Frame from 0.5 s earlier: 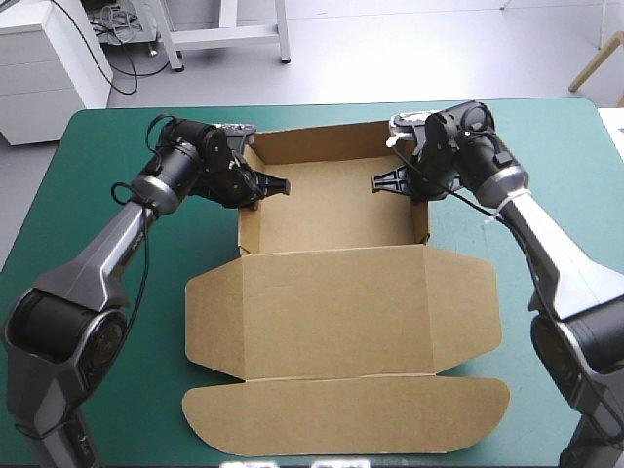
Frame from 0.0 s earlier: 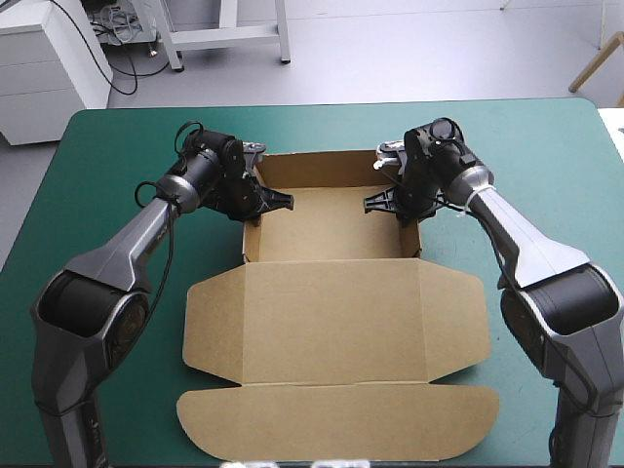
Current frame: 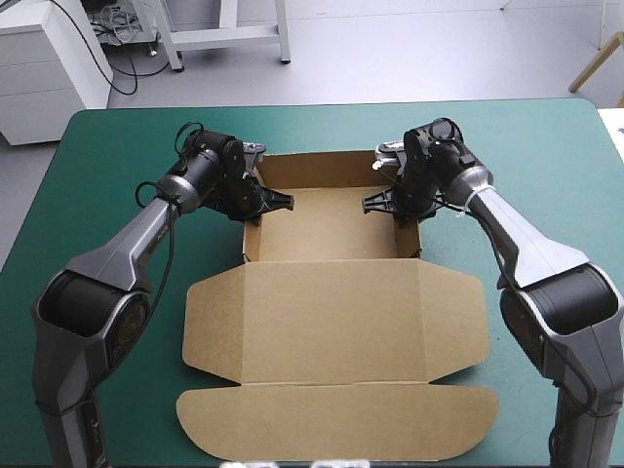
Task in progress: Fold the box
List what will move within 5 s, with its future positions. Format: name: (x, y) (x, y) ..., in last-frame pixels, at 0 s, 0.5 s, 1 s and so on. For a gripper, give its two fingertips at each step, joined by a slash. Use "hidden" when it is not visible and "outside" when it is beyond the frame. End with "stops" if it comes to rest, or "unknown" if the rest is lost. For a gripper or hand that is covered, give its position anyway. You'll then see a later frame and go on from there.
brown cardboard box: (336, 312) (336, 312) (336, 311) (336, 311) (336, 311) (336, 311) (342, 307) (427, 261) (539, 244) (559, 250) (565, 249)
left gripper: (250, 222)/(258, 223) (242, 178)/(250, 180) (235, 133)/(242, 137) (146, 92)/(153, 96) (101, 218)/(108, 222) (72, 295)/(79, 298) (64, 314)/(71, 317) (61, 313)/(68, 316) (59, 312)/(66, 315) stops
right gripper: (401, 224)/(415, 222) (399, 207)/(430, 204) (397, 189)/(445, 186) (402, 192)/(458, 188) (385, 214)/(440, 208) (381, 227)/(431, 222) (399, 222)/(420, 219) (505, 183)/(515, 182) outside outside outside

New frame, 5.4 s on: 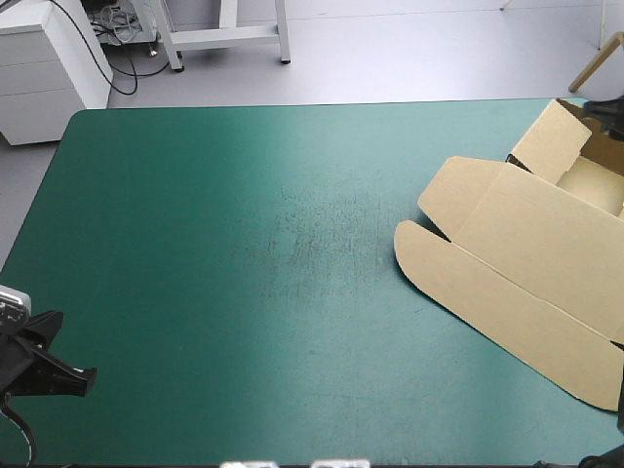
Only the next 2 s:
left gripper: (56, 311)/(63, 315) (52, 331)/(61, 335) (85, 346)/(93, 349) (104, 352)/(112, 355) (108, 352)/(116, 355)
right gripper: (614, 136)/(622, 146) (523, 232)/(531, 230) (529, 295)/(538, 292) (539, 329)/(549, 327) (551, 337)/(561, 334)

